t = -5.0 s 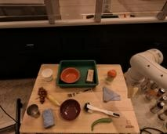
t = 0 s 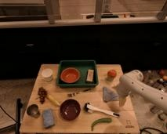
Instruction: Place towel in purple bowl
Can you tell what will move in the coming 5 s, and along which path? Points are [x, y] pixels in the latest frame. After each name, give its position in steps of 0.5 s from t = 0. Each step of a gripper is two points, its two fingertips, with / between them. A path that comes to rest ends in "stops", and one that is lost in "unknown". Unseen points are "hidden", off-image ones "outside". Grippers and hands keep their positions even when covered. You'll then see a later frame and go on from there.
robot's right gripper: [121, 106]/[113, 90] [120, 106]/[112, 91] [120, 106]/[111, 90] [119, 105]/[110, 90] [119, 105]/[109, 91] [119, 105]/[109, 91] [119, 105]/[110, 91] [118, 104]/[111, 94] [119, 105]/[109, 91] [117, 104]/[109, 93] [114, 99]/[112, 97]

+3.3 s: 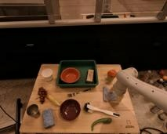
gray folded towel: [110, 95] [110, 95] [110, 95] [109, 95] [108, 96] [105, 97] [102, 97] [99, 98] [96, 99] [93, 100] [90, 101]
robot's right gripper: [118, 103]/[111, 94] [120, 106]/[110, 92] [119, 105]/[108, 92] [115, 102]/[111, 96] [113, 99]/[113, 98] [114, 97]/[113, 96] [112, 96]/[111, 95] [110, 95]/[109, 94] [105, 94]/[104, 94] [100, 94]/[99, 94] [95, 96]/[94, 95]

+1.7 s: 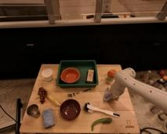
gray folded towel: [109, 95] [106, 96] [103, 97] [101, 98] [98, 99] [95, 99] [92, 100] [89, 101] [86, 102] [83, 102] [80, 103]
robot's right gripper: [114, 99]/[112, 97] [114, 99]/[113, 98] [114, 97]/[113, 96] [112, 96]/[111, 95] [108, 95]/[107, 94] [103, 94]/[102, 93] [98, 95]/[97, 94] [93, 97]/[92, 96] [87, 100]/[86, 99] [86, 101]/[84, 101] [84, 103]/[83, 102]

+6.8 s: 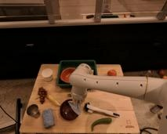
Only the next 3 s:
gray folded towel: [75, 107] [73, 107] [70, 108] [70, 109] [70, 110] [70, 111] [71, 110]
robot's right gripper: [78, 106]/[77, 106] [76, 105]/[75, 105] [73, 106]/[72, 106] [73, 108]/[68, 109] [79, 107]/[62, 109] [81, 106]/[61, 108] [82, 103]/[62, 105]

